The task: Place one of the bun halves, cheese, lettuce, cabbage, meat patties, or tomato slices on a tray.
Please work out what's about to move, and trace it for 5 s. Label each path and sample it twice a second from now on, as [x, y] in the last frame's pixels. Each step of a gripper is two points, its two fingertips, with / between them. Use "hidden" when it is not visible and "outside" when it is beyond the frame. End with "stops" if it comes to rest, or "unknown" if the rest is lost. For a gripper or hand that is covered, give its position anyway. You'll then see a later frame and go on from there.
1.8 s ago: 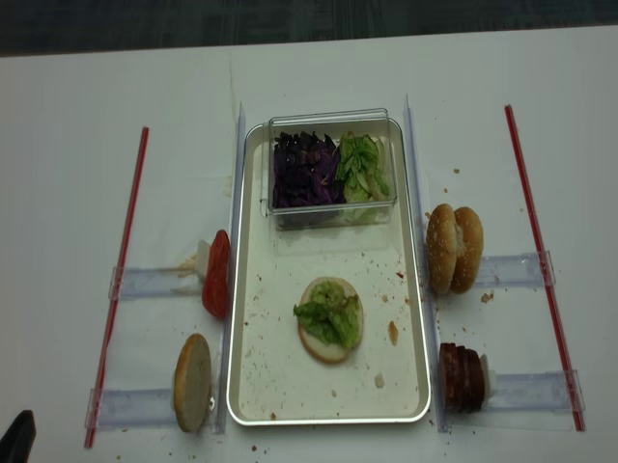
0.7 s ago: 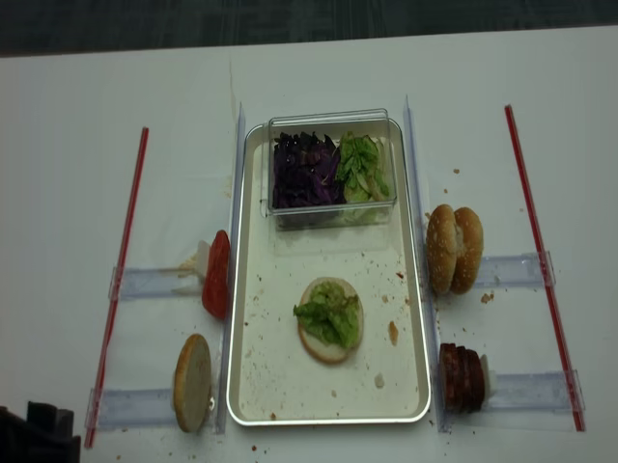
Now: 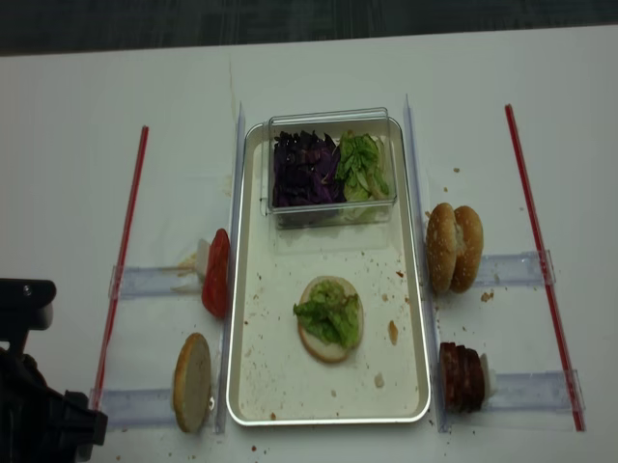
black robot gripper: [56, 460]/[85, 455] [65, 417]/[92, 411] [50, 311]/[104, 311] [63, 294]/[116, 296] [76, 277]/[128, 281] [135, 279]/[178, 284] [199, 286]/[233, 290] [211, 284]/[242, 286] [214, 284]/[240, 283] [212, 284]/[234, 282] [214, 285]/[229, 283]

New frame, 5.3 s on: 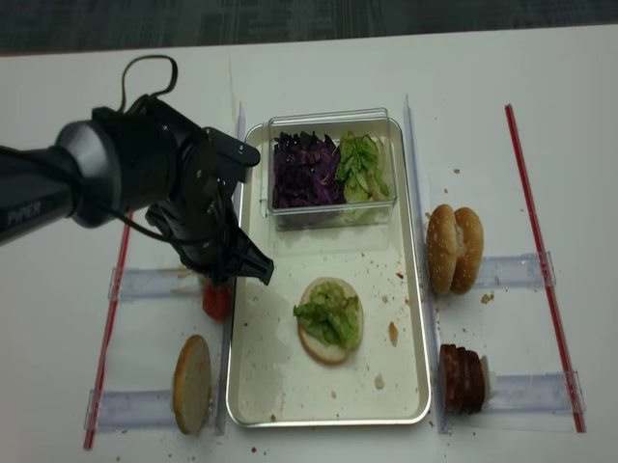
red tomato slice: [221, 273] [222, 272] [222, 271] [222, 271] [222, 273] [222, 271] [222, 269] [229, 264] [289, 273] [332, 287] [335, 302]
black robot gripper: [215, 286]/[226, 285] [211, 281]/[222, 279] [208, 277]/[218, 274] [208, 279]/[218, 276] [209, 281]/[219, 278] [207, 281]/[218, 277] [205, 280]/[217, 276] [208, 276]/[222, 272] [275, 279]/[286, 278] [324, 288]/[333, 289] [328, 300]/[337, 302]

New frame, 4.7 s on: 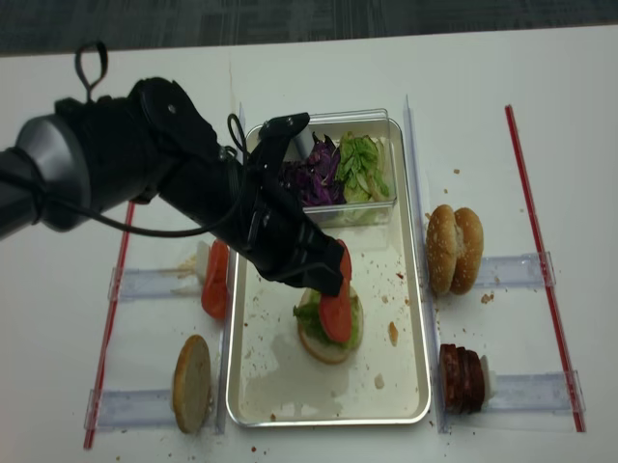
red tomato slice: [336, 291] [334, 308] [333, 314] [334, 317] stops
black robot gripper: [329, 291]/[338, 292] [327, 305]/[337, 307] [326, 309]/[335, 311] [319, 310]/[341, 311] [306, 301]/[336, 303] [302, 282]/[335, 285] [300, 259]/[334, 261] [267, 267]/[293, 269] [222, 269]/[240, 271] [141, 240]/[181, 245] [75, 241]/[121, 240]

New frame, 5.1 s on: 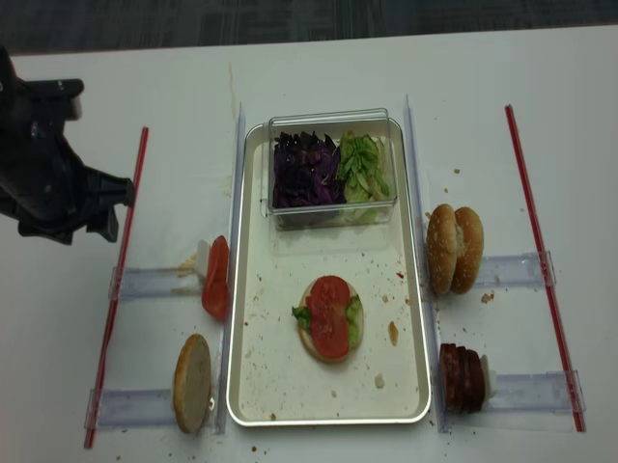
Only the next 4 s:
black robot gripper: [66, 242]/[112, 240] [70, 313]/[104, 311] [66, 371]/[91, 370] [37, 389]/[63, 390] [26, 400]/[41, 401] [21, 407]/[28, 407] stops

